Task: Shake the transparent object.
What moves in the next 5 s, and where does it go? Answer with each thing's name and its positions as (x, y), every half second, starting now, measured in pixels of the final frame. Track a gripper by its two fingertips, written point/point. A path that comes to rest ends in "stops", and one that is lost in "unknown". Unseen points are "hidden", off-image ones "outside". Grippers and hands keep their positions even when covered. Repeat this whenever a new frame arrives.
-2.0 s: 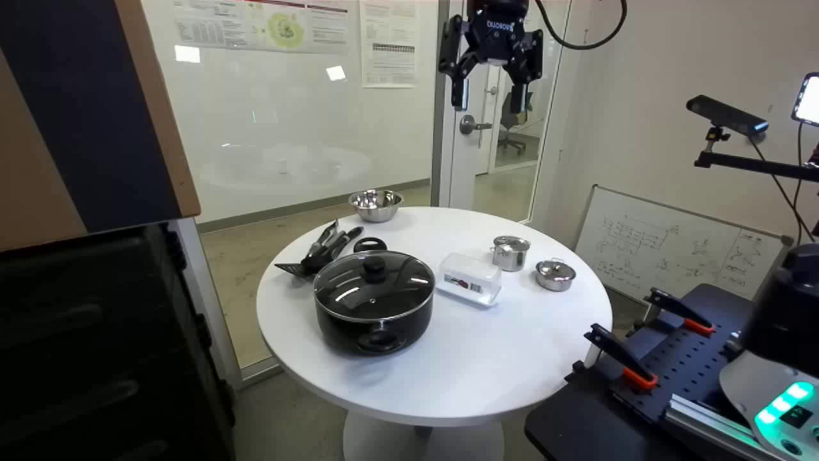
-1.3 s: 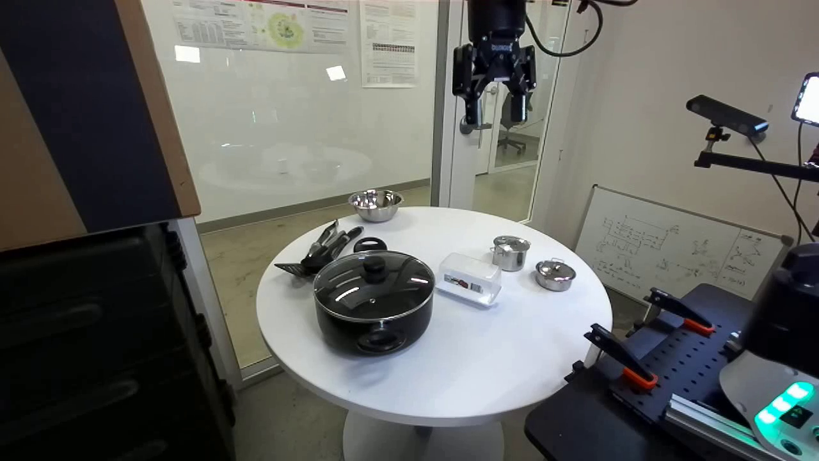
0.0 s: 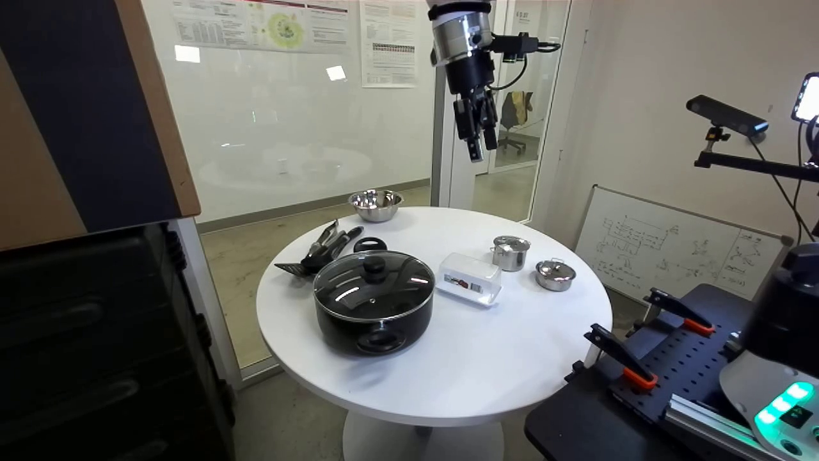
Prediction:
gripper: (492, 149)/(479, 161) (493, 165)/(484, 179) (506, 196)/(497, 210) (506, 232)/(497, 250) (495, 241)/(483, 260) (494, 243)/(482, 263) (487, 252)/(475, 272) (482, 252)/(471, 271) stops

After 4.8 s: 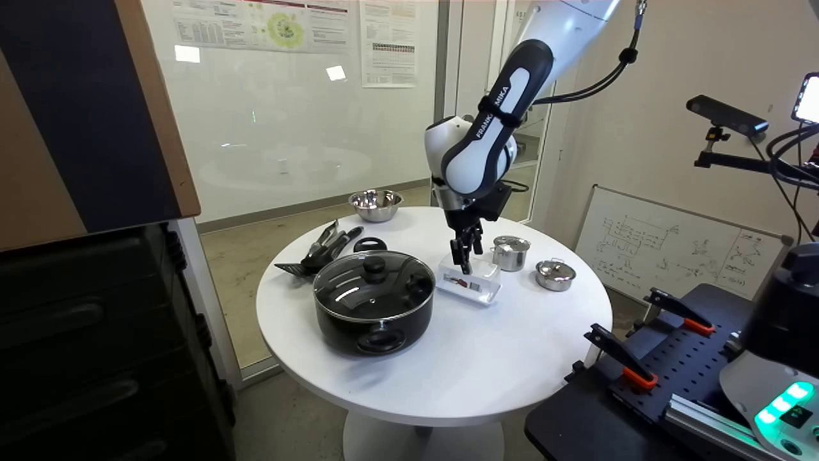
transparent plastic container: (468, 278) (468, 278) (468, 278) (468, 276) (466, 271) (465, 260) (472, 261) (474, 268) (478, 275) (475, 275) (476, 261)
gripper: (479, 254)/(469, 274) (478, 258)/(468, 278) (478, 261)/(468, 281) (475, 263)/(466, 281) (473, 259)/(465, 277) (472, 244)/(465, 262) (481, 248)/(474, 266) (485, 254)/(474, 273) (487, 259)/(475, 278) (482, 265)/(477, 280) (485, 245)/(483, 257)

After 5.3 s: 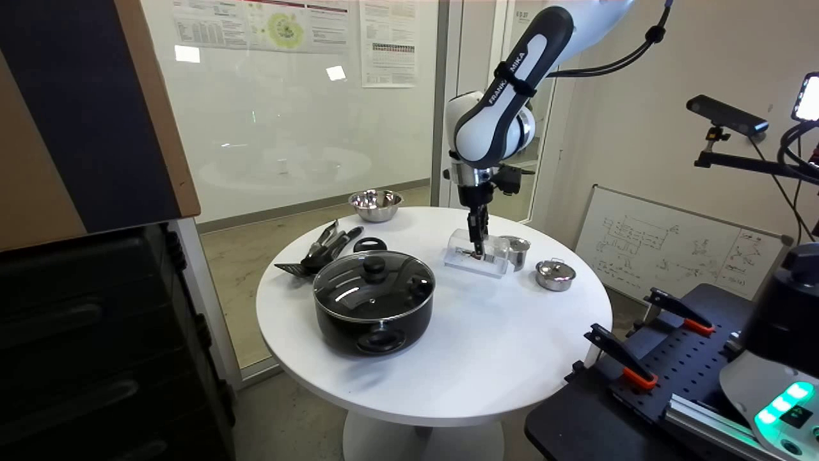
transparent plastic container: (477, 252) (471, 257) (482, 273) (478, 273) (473, 274) (471, 277) stops
gripper: (485, 241)/(481, 255) (478, 241)/(470, 260) (489, 259)/(484, 278) (492, 257)/(486, 276) (481, 257)/(474, 275) (481, 268)/(472, 286) (480, 267)/(470, 285) (474, 255)/(467, 273) (473, 242)/(465, 260) stops

